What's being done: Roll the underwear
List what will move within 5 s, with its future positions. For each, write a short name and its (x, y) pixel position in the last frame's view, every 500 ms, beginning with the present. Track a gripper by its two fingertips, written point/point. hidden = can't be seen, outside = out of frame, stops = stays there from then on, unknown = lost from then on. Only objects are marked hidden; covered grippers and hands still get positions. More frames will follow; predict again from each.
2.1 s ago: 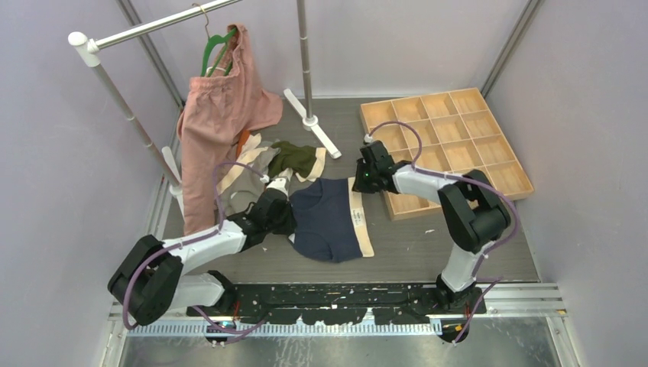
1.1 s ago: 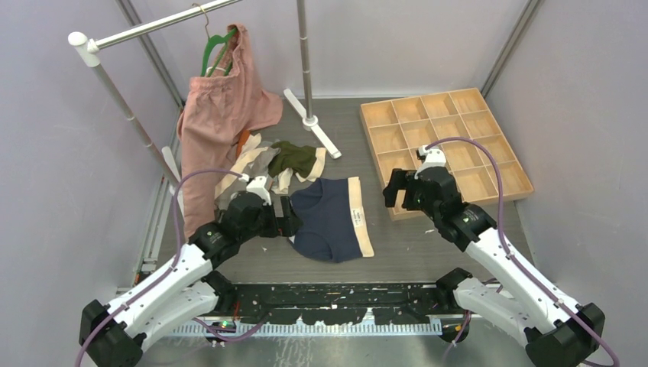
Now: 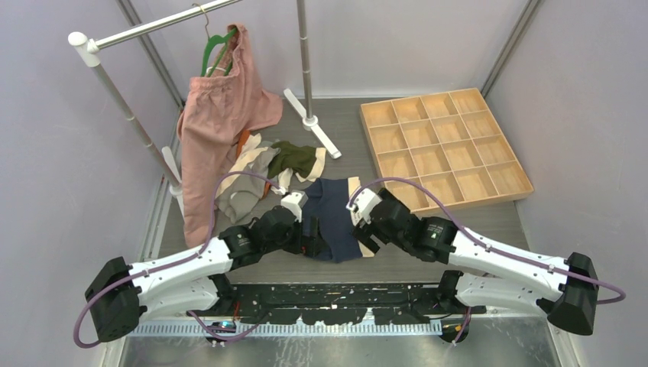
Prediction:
robot's left gripper: (301, 238)/(325, 244) (300, 238)/(324, 245) (300, 238)/(324, 246) (299, 238)/(324, 245) (295, 237)/(320, 242) (293, 240)/(318, 245) (293, 245)/(317, 248) (293, 247)/(316, 245) (296, 266)/(318, 259) (306, 257)/(322, 249) (306, 251)/(307, 251)
robot's right gripper: (365, 234)/(384, 208) (367, 261)/(376, 230) (367, 272)/(370, 240) (369, 273)/(370, 242) (369, 273)/(370, 243) (365, 257)/(368, 237) (365, 248)/(365, 247) (348, 251)/(348, 251) stops

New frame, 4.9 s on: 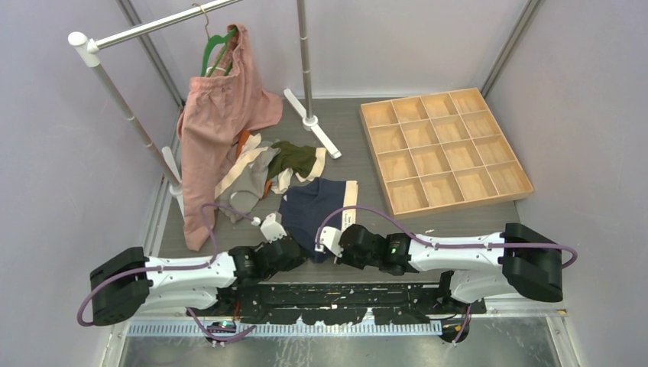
navy underwear with beige waistband: (320, 219) (315, 220) (314, 229) (314, 229) (314, 229) (314, 229) (314, 229) (307, 237) (307, 237) (310, 233) (311, 232)
robot's left gripper: (307, 252)/(308, 251) (293, 248)/(294, 247) (279, 251)/(284, 249) (287, 270)/(307, 260) (298, 269)/(311, 260) (296, 262)/(303, 257) (293, 260)/(294, 259) (277, 253)/(277, 252) (279, 237)/(280, 236) (297, 216)/(298, 215) (304, 211)/(305, 211)
robot's right gripper: (344, 253)/(344, 253) (341, 259)/(341, 259) (329, 273)/(329, 273) (329, 274)/(330, 273) (328, 273)/(329, 273) (329, 273)/(329, 273) (330, 274)/(330, 273) (312, 287)/(312, 286) (320, 264)/(320, 264) (334, 246)/(334, 246) (343, 238)/(343, 238)

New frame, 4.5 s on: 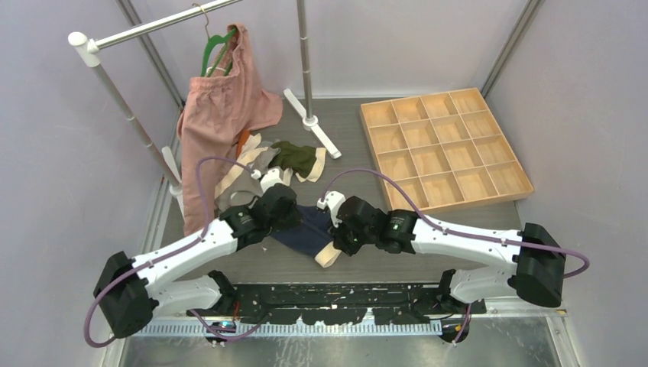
robot's left gripper: (298, 215)/(299, 215) (304, 210)/(305, 210) (306, 209)/(306, 209) (307, 209)/(307, 209) (295, 212)/(306, 210) (308, 224)/(314, 223) (330, 225)/(333, 225) (330, 240)/(333, 240) (327, 251)/(328, 251) stops
robot's right gripper: (335, 246)/(335, 245) (343, 238)/(343, 238) (344, 233)/(345, 232) (346, 231)/(347, 231) (348, 232)/(349, 231) (348, 234)/(348, 233) (348, 234)/(349, 234) (349, 234)/(350, 234) (348, 235)/(351, 233) (342, 228)/(351, 224) (331, 253)/(331, 252)

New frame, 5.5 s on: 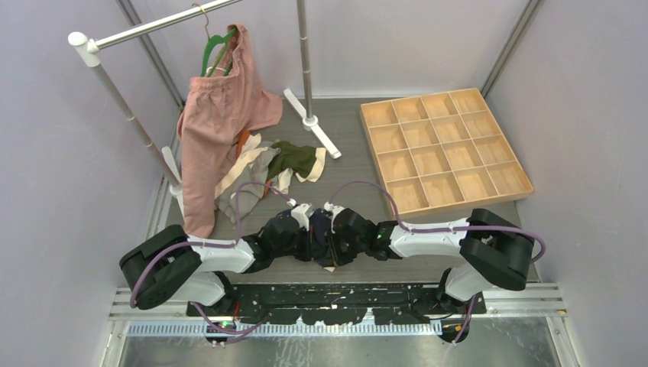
robot's left gripper: (325, 252)/(326, 252) (325, 252)/(326, 252) (325, 252)/(326, 252) (324, 251)/(325, 251) (318, 249)/(320, 249) (308, 237)/(312, 238) (292, 249)/(294, 249) (299, 237)/(301, 237) (297, 242)/(297, 242) stops
robot's right gripper: (323, 264)/(323, 264) (323, 269)/(324, 269) (326, 259)/(326, 258) (330, 262)/(331, 262) (342, 263)/(342, 263) (326, 254)/(327, 254) (325, 262)/(325, 262) (344, 259)/(345, 258) (344, 239)/(348, 237) (339, 248)/(340, 247) (335, 238)/(335, 238)

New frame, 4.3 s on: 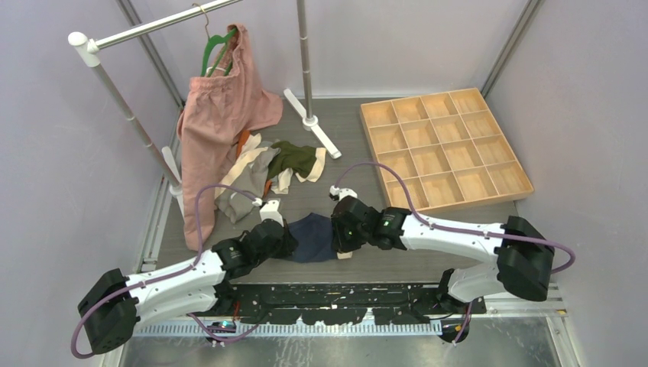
navy underwear with beige waistband: (316, 238) (316, 238) (317, 239) (327, 243) (333, 245) (334, 245) (335, 244) stops
robot's left gripper: (296, 241)/(296, 241) (295, 242)/(296, 242) (295, 242)/(296, 241) (294, 242)/(295, 242) (294, 243)/(295, 243) (321, 239)/(322, 239) (325, 243)/(325, 243) (326, 242)/(327, 242) (325, 242)/(326, 242) (318, 243)/(319, 243) (302, 240)/(306, 240)
robot's right gripper: (333, 247)/(334, 247) (336, 241)/(337, 241) (345, 242)/(350, 241) (376, 253)/(387, 250) (384, 252)/(395, 248) (380, 251)/(392, 248) (395, 248)/(410, 246) (409, 237)/(426, 236) (354, 240)/(358, 240) (360, 245)/(364, 244) (357, 237)/(367, 236)

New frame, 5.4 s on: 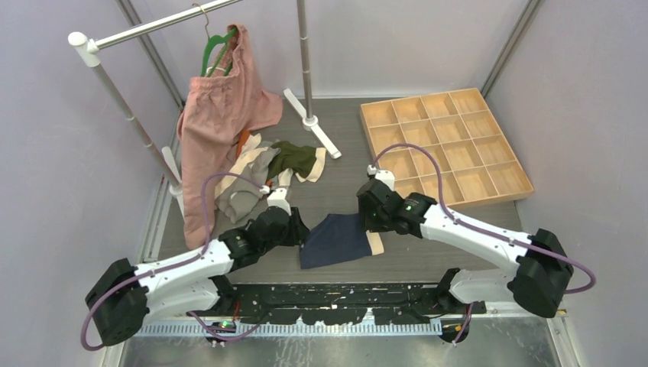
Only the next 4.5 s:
robot's left gripper: (300, 230)/(308, 230) (316, 240)/(316, 240) (323, 257)/(324, 257) (328, 264)/(329, 264) (291, 232)/(310, 230) (298, 234)/(316, 233) (297, 230)/(317, 229) (299, 209)/(313, 206) (307, 212)/(318, 210) (316, 209)/(322, 208)
robot's right gripper: (360, 225)/(374, 224) (369, 243)/(377, 244) (355, 221)/(366, 220) (347, 197)/(363, 190) (338, 209)/(355, 208) (332, 207)/(352, 207) (331, 205)/(350, 205) (324, 211)/(334, 212) (341, 220)/(351, 220) (340, 220)/(350, 220)

